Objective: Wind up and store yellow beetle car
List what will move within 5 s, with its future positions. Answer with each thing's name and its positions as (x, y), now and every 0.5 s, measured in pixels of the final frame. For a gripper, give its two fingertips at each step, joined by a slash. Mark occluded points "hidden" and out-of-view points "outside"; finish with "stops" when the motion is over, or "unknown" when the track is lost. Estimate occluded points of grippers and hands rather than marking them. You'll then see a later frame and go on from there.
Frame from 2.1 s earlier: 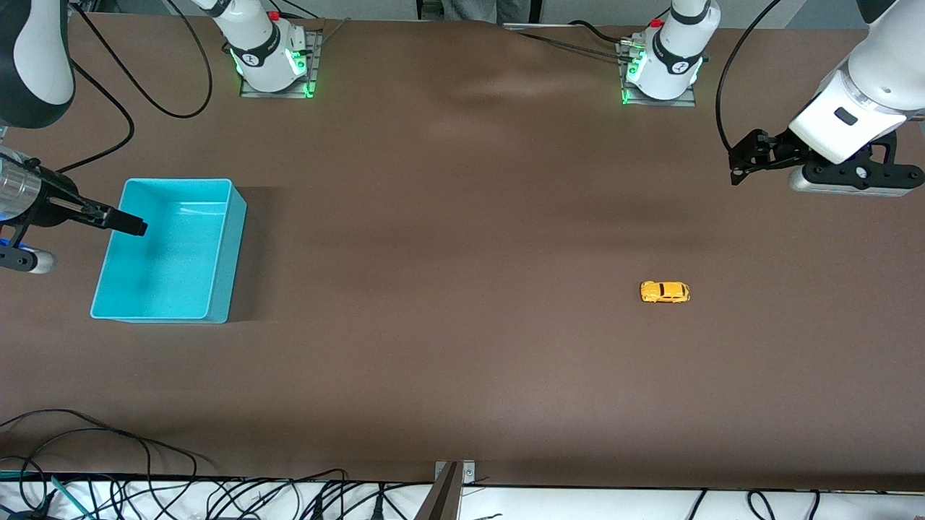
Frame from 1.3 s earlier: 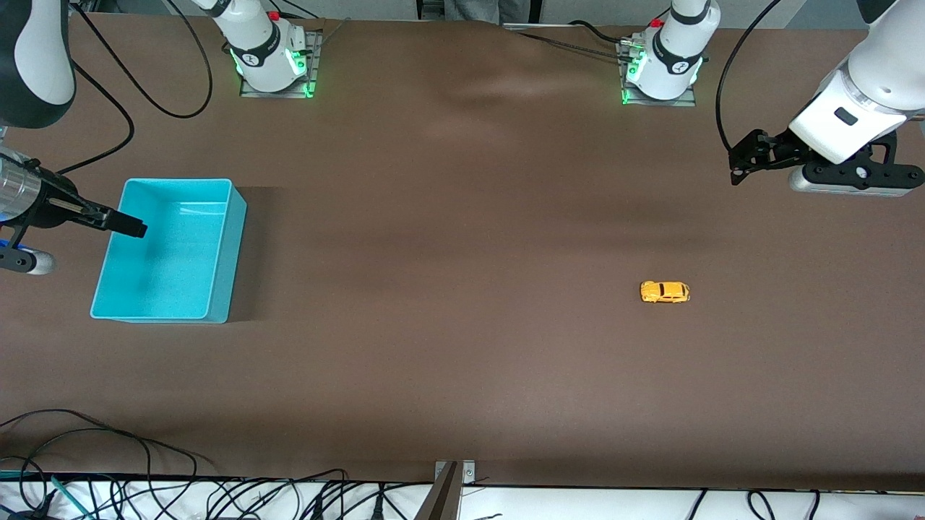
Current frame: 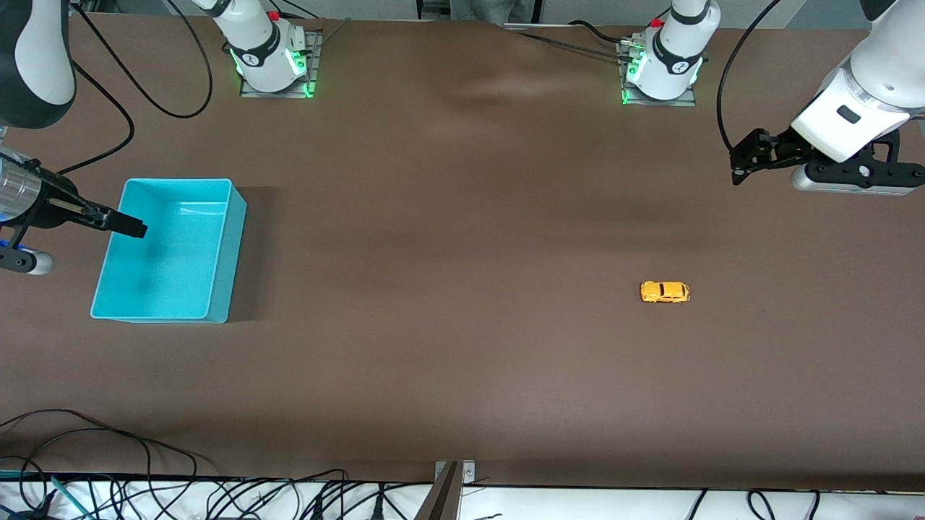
robot's left gripper: (737, 178)/(796, 182) (737, 178)/(796, 182) (737, 178)/(796, 182) (737, 178)/(796, 182) (737, 178)/(796, 182) (737, 178)/(796, 182) (737, 176)/(796, 180) (724, 184)/(781, 189) (696, 209)/(747, 222) (689, 249)/(726, 279) (679, 272)/(699, 309)

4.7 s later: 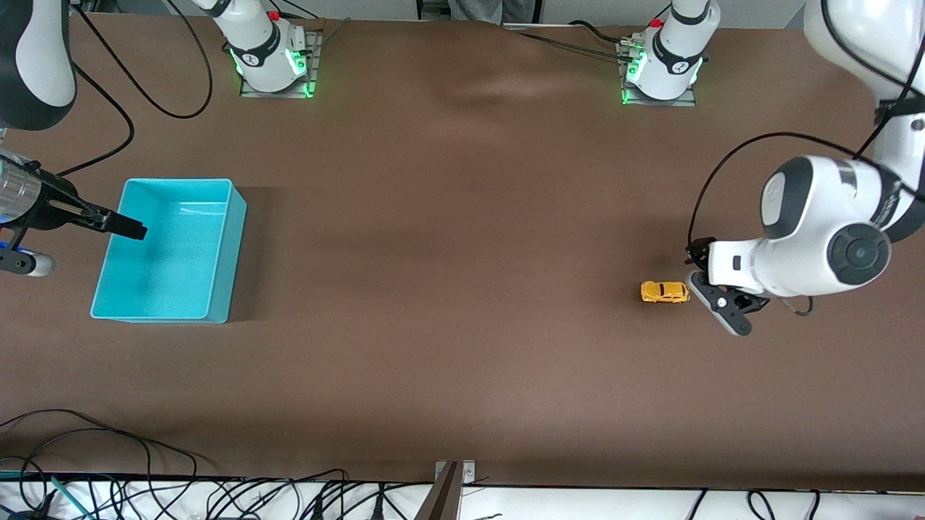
yellow beetle toy car: (665, 292) (665, 292) (665, 292) (665, 290) (665, 288) (677, 287) (700, 287) (721, 287) (739, 287) stops
robot's left gripper: (690, 261)/(720, 296) (673, 272)/(689, 309) (669, 271)/(676, 309) (663, 273)/(666, 301) (664, 279)/(665, 297) (672, 279)/(673, 296) (700, 279)/(701, 296) (721, 279)/(724, 296) (739, 279)/(741, 296) stops

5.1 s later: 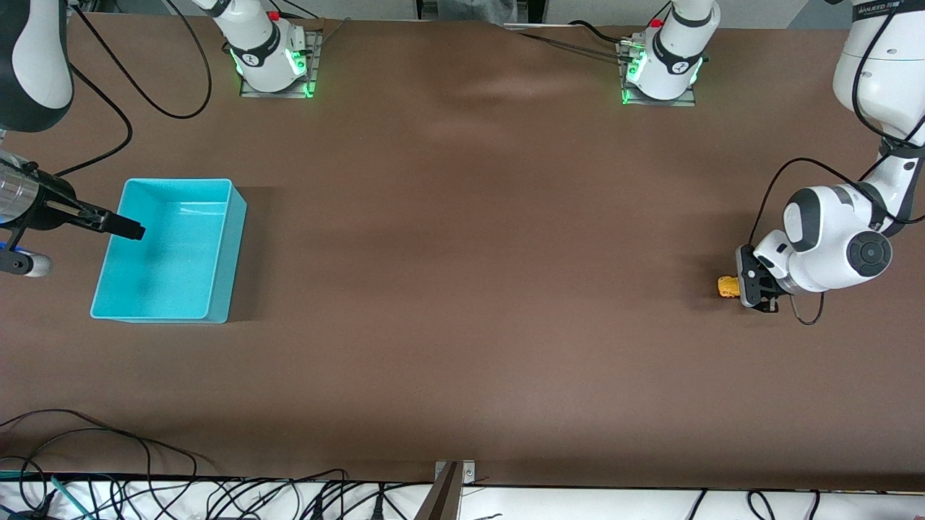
yellow beetle toy car: (743, 287) (696, 288) (527, 295) (329, 309) (261, 317) stops
robot's left gripper: (741, 278)/(743, 296) (739, 268)/(742, 305) (742, 269)/(744, 309) (729, 271)/(733, 312) (727, 272)/(732, 313) (723, 266)/(740, 308) (722, 244)/(763, 279) (738, 225)/(795, 246) (740, 191)/(798, 201) (737, 184)/(794, 194) (740, 183)/(797, 191)
robot's right gripper: (91, 219)/(140, 233) (91, 219)/(140, 233) (91, 219)/(140, 233) (91, 219)/(139, 233) (91, 219)/(139, 233) (117, 247)/(167, 245) (175, 312)/(210, 279) (231, 337)/(243, 297) (248, 337)/(250, 298) (253, 339)/(254, 302) (256, 330)/(256, 313)

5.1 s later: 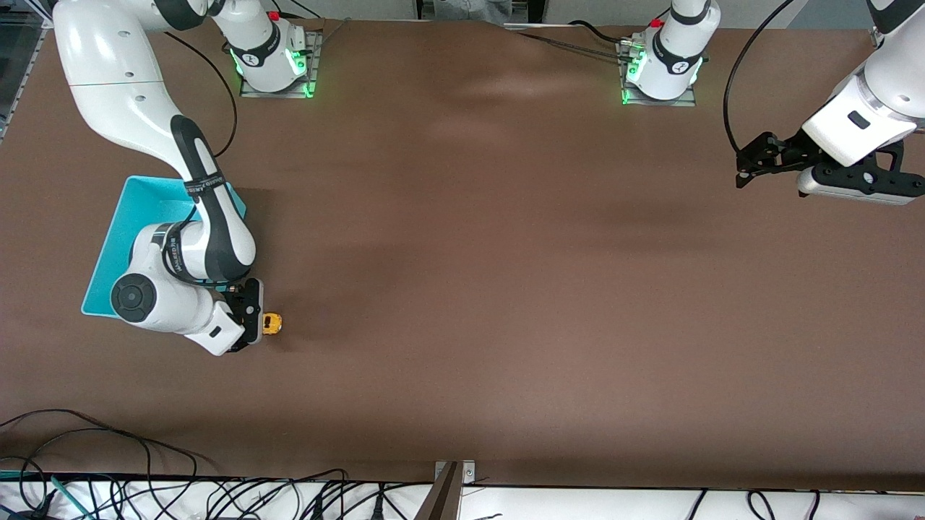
yellow beetle toy car: (259, 322) (238, 315) (165, 282) (175, 265) (181, 257) stops
robot's left gripper: (740, 182)/(797, 190) (756, 180)/(812, 186) (757, 170)/(814, 176) stops
robot's right gripper: (255, 331)/(256, 313) (233, 323)/(235, 304) (152, 289)/(158, 270) (166, 273)/(172, 256) (173, 263)/(179, 247) (176, 263)/(182, 247) (171, 270)/(182, 242) (124, 281)/(145, 241) (69, 268)/(116, 239) (81, 252)/(134, 248) (87, 247)/(139, 248)

